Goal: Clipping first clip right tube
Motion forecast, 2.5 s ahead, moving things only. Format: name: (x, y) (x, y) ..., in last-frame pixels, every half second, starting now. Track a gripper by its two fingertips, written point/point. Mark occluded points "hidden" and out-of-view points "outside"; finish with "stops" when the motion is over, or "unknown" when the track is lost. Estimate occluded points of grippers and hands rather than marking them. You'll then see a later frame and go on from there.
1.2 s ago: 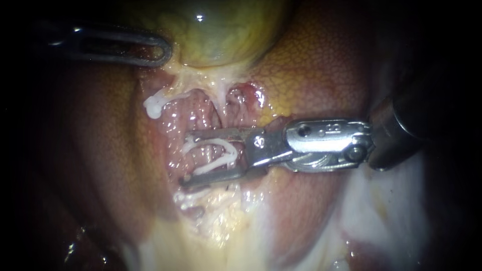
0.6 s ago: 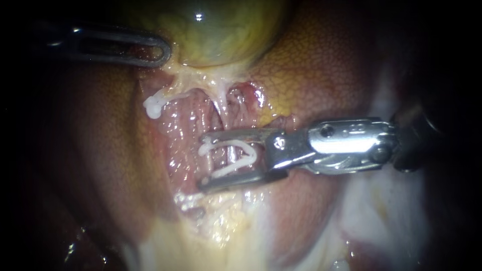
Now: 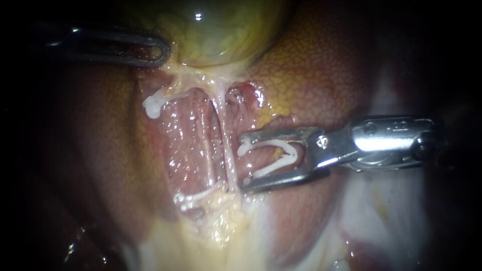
white surgical clip: (268, 159) (266, 155) (243, 167) (233, 186) (226, 188) (218, 191)
right gripper: (240, 139)/(241, 186) (241, 135)/(241, 179) (219, 149)/(219, 192) (201, 173)/(210, 212) (193, 182)/(199, 209) (185, 192)/(188, 206)

